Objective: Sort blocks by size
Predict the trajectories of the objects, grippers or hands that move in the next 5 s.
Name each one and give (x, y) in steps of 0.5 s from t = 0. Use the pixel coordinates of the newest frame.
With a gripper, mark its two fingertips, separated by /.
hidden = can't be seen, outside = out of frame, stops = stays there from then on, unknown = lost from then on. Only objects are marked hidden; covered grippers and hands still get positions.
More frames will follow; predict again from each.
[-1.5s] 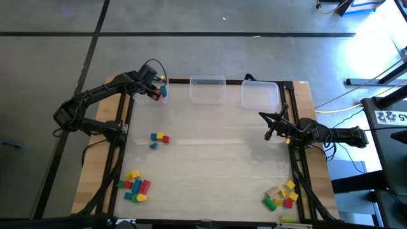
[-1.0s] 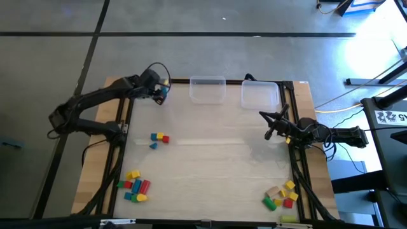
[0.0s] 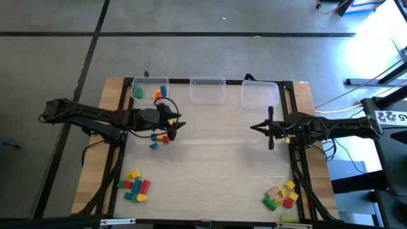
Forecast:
tan wooden block: (273, 191) hidden hidden hidden hidden hidden hidden hidden hidden (208, 126) (188, 117)
robot's left gripper: (181, 116)/(185, 123) (181, 117)/(185, 124) (181, 116)/(185, 124) (182, 118)/(185, 126) (181, 120)/(184, 129) (181, 120)/(184, 129) (181, 120)/(184, 129) (180, 121)/(183, 129) (174, 113)/(177, 122) (165, 103)/(168, 112) (164, 103)/(167, 112)
robot's right gripper: (249, 130)/(249, 130) (251, 159)/(251, 158) (268, 181)/(268, 180) (271, 192)/(270, 185) (275, 197)/(272, 187) (271, 192)/(268, 184) (270, 185)/(267, 179) (253, 171)/(252, 166) (234, 146)/(233, 141) (207, 127)/(206, 121) (186, 117)/(187, 112)

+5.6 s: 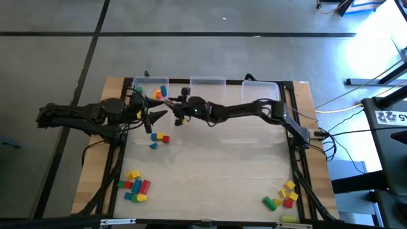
tan wooden block: (168, 101) (161, 93) (160, 86) (163, 86) hidden hidden (165, 88) stops
long yellow block: (156, 94) (156, 94) (156, 94) (156, 94) (153, 95) (149, 95) (145, 96) stops
robot's left gripper: (164, 102)/(167, 111) (164, 102)/(167, 111) (164, 102)/(167, 111) (164, 102)/(167, 110) (164, 102)/(167, 110) (164, 102)/(167, 111) (164, 103)/(167, 112) (170, 114)/(173, 124) (167, 130)/(169, 140) (159, 148)/(163, 157) (153, 161)/(158, 170)
robot's right gripper: (167, 103)/(168, 98) (158, 92)/(160, 87) (157, 86)/(160, 80) (159, 86)/(161, 80) (159, 90)/(162, 80) (160, 85)/(162, 75) (172, 79)/(171, 68) (195, 87)/(192, 75) (207, 99)/(203, 88) (220, 112)/(217, 101) (217, 130)/(215, 120)

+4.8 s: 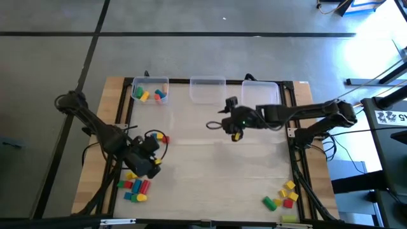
long red cylinder: (144, 187) (144, 187) hidden hidden hidden hidden hidden (153, 134) (153, 117) hidden hidden
robot's left gripper: (155, 155)/(161, 163) (148, 171)/(154, 179) (145, 180)/(151, 188) (144, 179)/(150, 186) (144, 180)/(150, 186) (146, 180)/(149, 184) (148, 168)/(151, 173) (155, 137)/(158, 141) (155, 113)/(160, 117) (151, 97)/(156, 100) (152, 89)/(157, 91)
robot's right gripper: (220, 124)/(218, 114) (214, 132)/(213, 121) stops

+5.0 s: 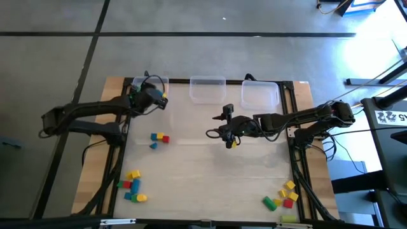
robot's left gripper: (152, 89)/(157, 91) (147, 83)/(153, 85) (153, 87)/(160, 91) (166, 102)/(171, 108) (169, 122)/(172, 130) (172, 125)/(175, 132) (170, 129)/(172, 137) (156, 150)/(160, 156) (150, 164)/(155, 169) (142, 173)/(148, 178) (134, 181)/(141, 185)

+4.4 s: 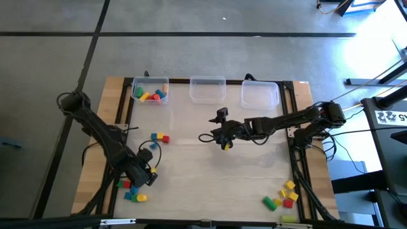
blue cube: (128, 196) (128, 196) (128, 196) (128, 198) (126, 207) (125, 213) stops
robot's left gripper: (144, 171)/(150, 176) (135, 180)/(142, 185) (132, 180)/(139, 184) (133, 178)/(139, 182) (134, 179)/(138, 182) (133, 179)/(136, 180) (138, 173)/(140, 175) (150, 158)/(154, 166) (170, 150)/(171, 161) (158, 170)/(160, 179) (136, 180)/(144, 184)

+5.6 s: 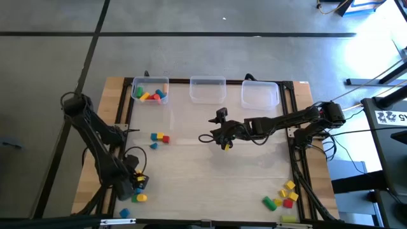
long blue block: (137, 187) hidden hidden hidden hidden hidden hidden (153, 125) hidden hidden hidden
robot's left gripper: (130, 178)/(139, 181) (132, 181)/(141, 184) (134, 183)/(143, 186) (136, 183)/(141, 185) (136, 183)/(140, 186) (137, 180)/(141, 183) (152, 152)/(155, 155) (155, 121)/(160, 124) (151, 100)/(156, 103) (149, 87)/(154, 90) (149, 82)/(154, 84)

